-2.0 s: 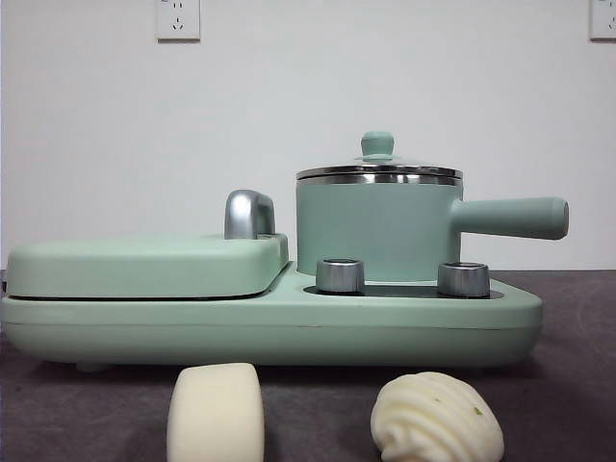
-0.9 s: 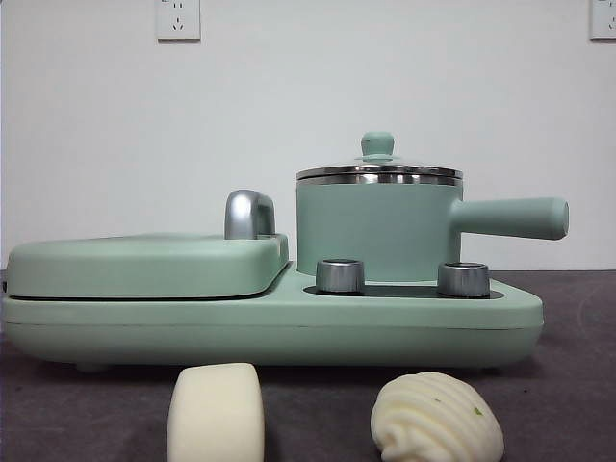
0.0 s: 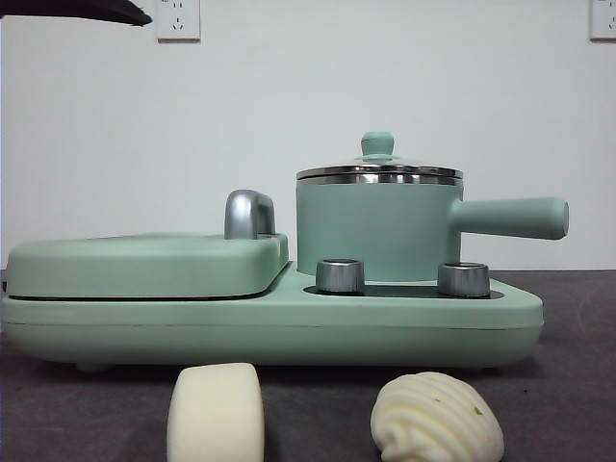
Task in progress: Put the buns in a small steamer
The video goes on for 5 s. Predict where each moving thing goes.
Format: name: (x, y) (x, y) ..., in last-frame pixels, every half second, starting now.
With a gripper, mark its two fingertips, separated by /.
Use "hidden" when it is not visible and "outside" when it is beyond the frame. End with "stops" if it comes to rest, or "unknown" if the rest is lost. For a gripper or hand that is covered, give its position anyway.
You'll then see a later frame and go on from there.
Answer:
glass lid with green knob: (379, 162) (379, 162) (379, 162) (379, 162) (379, 162) (379, 161) (368, 133) (285, 96) (198, 89) (180, 91) (179, 91)
smooth rectangular white bun: (216, 420) (216, 420) (216, 420) (216, 420) (216, 420) (216, 420) (216, 420) (216, 420) (216, 420) (219, 402) (245, 326)
left gripper: (151, 20)/(183, 0) (204, 32)/(252, 1) (266, 91)/(327, 35) (321, 130)/(387, 90) (350, 142)/(409, 125) (363, 155)/(400, 150) (352, 119)/(385, 113) (271, 79)/(301, 77) (186, 75)/(215, 73) (167, 78)/(197, 76) (166, 78)/(196, 76)
right gripper: outside outside outside outside outside outside outside outside (246, 105)/(373, 196) (142, 386)/(287, 374) (218, 315)/(277, 302)

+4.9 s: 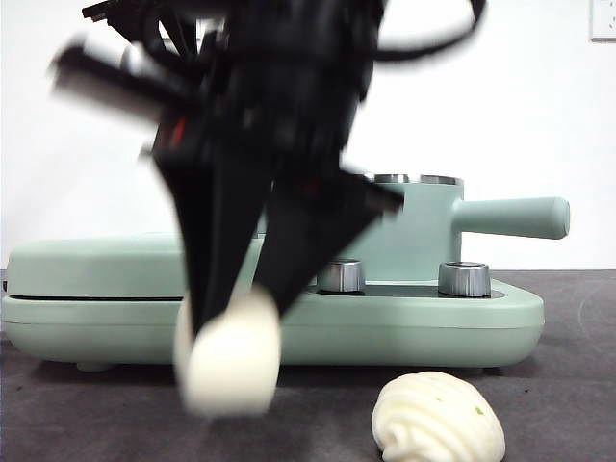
glass lid with green knob: (179, 91) (179, 91) (179, 91) (179, 91) (180, 91) (194, 90) (200, 89) stops
smooth rectangular white bun: (228, 350) (312, 233) hidden hidden hidden hidden hidden hidden hidden hidden hidden
swirled white bun: (437, 424) (437, 424) (437, 424) (437, 424) (437, 424) (437, 424) (437, 424) (430, 363) (397, 93) hidden hidden
left gripper: (166, 78)/(196, 76) (166, 78)/(196, 77) (167, 78)/(196, 77) (167, 78)/(196, 77) (168, 78)/(198, 77) (182, 75)/(211, 74) (187, 74)/(217, 73) stops
right gripper: (199, 337)/(262, 322) (293, 228)/(335, 220) (349, 201)/(380, 198) (325, 174)/(393, 183) (374, 40)/(460, 84) (492, 90)/(573, 171) (433, 327)/(506, 336) (407, 381)/(460, 361) (377, 92)/(423, 91) (403, 192)/(434, 194) (393, 159)/(443, 162)

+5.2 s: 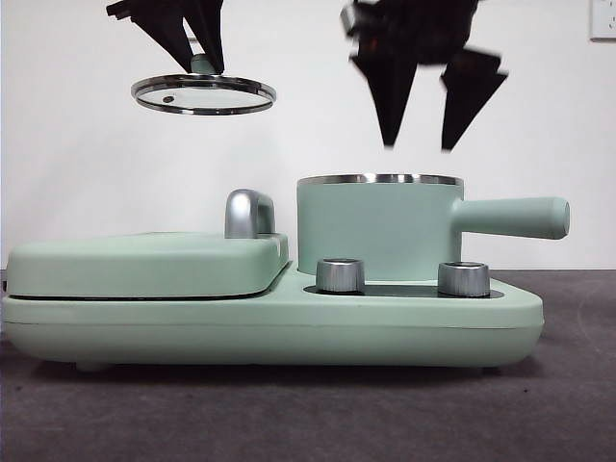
glass lid with green knob: (203, 89) (247, 81) (334, 62) (377, 122) (386, 145) (379, 157) stops
left gripper: (191, 73)/(220, 73) (232, 63)/(264, 62) (313, 39)/(349, 35) (358, 106)/(393, 101) (368, 132)/(402, 127) (363, 152)/(394, 148) (364, 153)/(396, 150) (360, 154)/(421, 143) (336, 122)/(415, 89) outside (48, 1)/(82, 0)

